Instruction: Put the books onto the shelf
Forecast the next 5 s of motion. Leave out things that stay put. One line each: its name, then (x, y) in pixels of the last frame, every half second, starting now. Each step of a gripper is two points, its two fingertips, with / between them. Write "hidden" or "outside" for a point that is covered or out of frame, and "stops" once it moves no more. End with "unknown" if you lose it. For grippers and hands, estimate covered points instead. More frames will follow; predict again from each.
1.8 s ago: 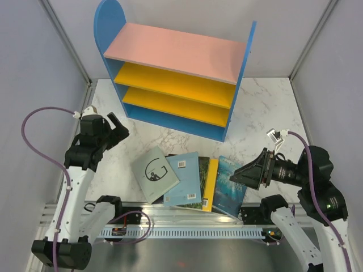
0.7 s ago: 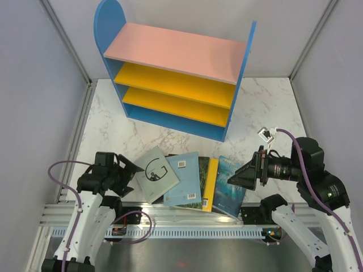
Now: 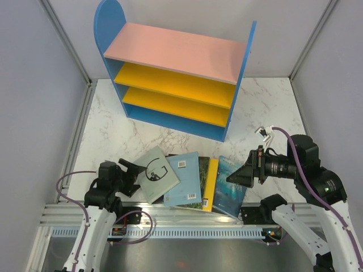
pale grey book with letter G: (155, 175) (161, 167) (159, 165) (153, 168) (149, 171) stops
robot's left gripper: (139, 185)/(145, 169) (142, 174)/(145, 165) (145, 162)/(145, 161) (140, 174)/(146, 158) (139, 176)/(144, 159) (141, 185)/(148, 167) (136, 168)/(146, 151) (127, 166)/(141, 151) (125, 165)/(141, 152) (122, 169)/(139, 156) (121, 169)/(138, 157)
robot's right gripper: (227, 177)/(235, 172) (225, 176)/(235, 173) (223, 169)/(233, 169) (222, 164)/(231, 165) (221, 167)/(231, 167) (221, 172)/(230, 170) (198, 155)/(210, 157) (164, 156)/(181, 155) (159, 148)/(176, 150) (156, 147)/(164, 150) (155, 148)/(157, 149)

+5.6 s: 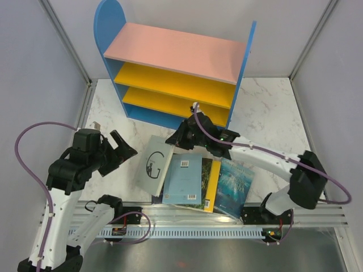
pale grey book with letter G: (154, 165) (175, 153) (179, 148) (174, 144) (164, 140) (157, 140) (151, 144) (143, 138) (136, 119) (140, 110) (144, 100)
robot's left gripper: (119, 164)/(136, 151) (142, 152)/(154, 146) (142, 155)/(154, 147) (147, 159)/(155, 148) (148, 151)/(152, 138) (146, 139)/(146, 136) (140, 149)/(141, 146) (139, 139)/(141, 135) (129, 122)/(129, 118) (133, 111)/(133, 108) (137, 104)/(137, 101)
robot's right gripper: (168, 141)/(170, 142) (199, 132)/(200, 133) (207, 128)/(208, 129) (203, 122)/(203, 124) (195, 116)/(195, 118) (183, 124)/(183, 126) (193, 119)/(195, 134) (206, 122)/(207, 136) (209, 128)/(211, 141) (210, 132)/(213, 144) (213, 134)/(216, 147)

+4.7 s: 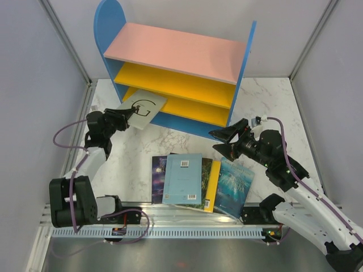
pale grey book with letter G: (142, 108) (145, 96) (146, 96) (147, 96) (147, 99) (147, 97) stops
robot's left gripper: (135, 112)/(134, 109) (141, 99)/(140, 96) (143, 102)/(143, 89) (142, 106)/(143, 93) (143, 116)/(145, 104) (144, 108)/(144, 105) (145, 104)/(146, 100) (141, 116)/(144, 102) (130, 133)/(136, 119) (144, 164)/(153, 153) (159, 172)/(167, 164)
robot's right gripper: (210, 132)/(214, 145) (215, 135)/(218, 148) (220, 137)/(222, 150) (221, 139)/(223, 152) (223, 140)/(224, 153) (224, 142)/(226, 155) (223, 142)/(226, 156) (222, 143)/(225, 156) (209, 148)/(218, 158) (195, 170)/(207, 176) (189, 168)/(201, 174)

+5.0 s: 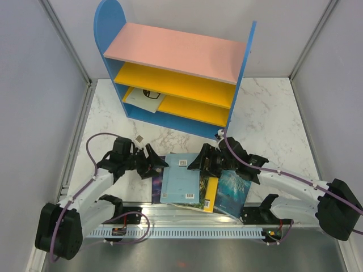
light blue book with barcodes: (181, 178) (178, 176) (178, 173) (179, 172) (176, 170) (173, 163) (167, 141) (159, 131) (153, 132) (152, 129) (145, 120)
robot's left gripper: (159, 173)/(168, 165) (165, 176)/(169, 172) (168, 167)/(168, 167) (167, 167)/(167, 167) (166, 173)/(169, 167) (157, 162)/(164, 153) (140, 149)/(149, 139) (139, 149)/(146, 138) (140, 140)/(141, 136) (141, 135)/(141, 133) (135, 125)/(135, 123)
robot's right gripper: (189, 168)/(200, 174) (189, 168)/(197, 174) (187, 166)/(193, 173) (191, 172)/(193, 174) (187, 171)/(187, 171) (187, 164)/(187, 164) (182, 140)/(182, 140) (171, 133)/(171, 133) (164, 135)/(164, 135) (165, 135)/(165, 135) (191, 121)/(188, 130)

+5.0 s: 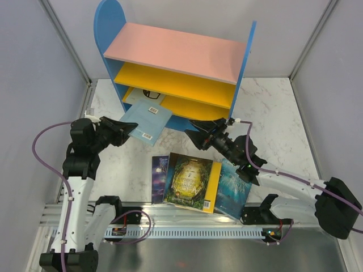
light blue book with barcodes: (145, 121) (143, 111) (146, 106) (149, 102) (151, 99) stops
dark green forest-cover book: (188, 181) (188, 181) (188, 181) (188, 181) (188, 181) (188, 181) (188, 181) (183, 181) (177, 179) (171, 173) (169, 162)
robot's left gripper: (136, 125)/(136, 124) (135, 118)/(135, 116) (137, 104)/(137, 103) (148, 103)/(148, 95) (138, 111)/(142, 94) (122, 116)/(128, 99) (150, 151)/(162, 140) (161, 176)/(173, 169) (162, 186)/(172, 179) (162, 183)/(167, 180) (163, 171)/(164, 170)
robot's right gripper: (189, 121)/(185, 130) (208, 127)/(204, 135) (209, 129)/(206, 137) (209, 128)/(206, 135) (207, 129)/(205, 136) (198, 121)/(197, 129) (201, 151)/(210, 158) (196, 173)/(205, 180) (190, 176)/(196, 183) (184, 177)/(189, 182) (184, 177)/(190, 183)

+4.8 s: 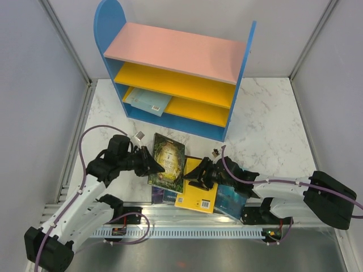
dark green forest-cover book: (167, 163) (172, 160) (174, 153) (163, 138) (154, 134) (144, 131) (138, 129) (142, 128) (151, 121) (152, 111) (151, 101)
robot's left gripper: (163, 171)/(164, 170) (167, 168)/(168, 167) (169, 162)/(169, 161) (142, 143)/(152, 133) (129, 152)/(139, 140) (131, 145)/(135, 138) (130, 134)/(131, 132) (131, 137)/(132, 136) (142, 130)/(142, 128) (143, 119)/(143, 117) (145, 104)/(145, 103)
robot's right gripper: (184, 178)/(189, 183) (187, 170)/(192, 178) (181, 160)/(181, 160) (171, 139)/(171, 141) (161, 131)/(161, 133) (150, 133)/(149, 135) (146, 130)/(145, 132) (173, 132)/(169, 142) (204, 134)/(198, 143) (204, 136)/(198, 144) (208, 139)/(203, 146)

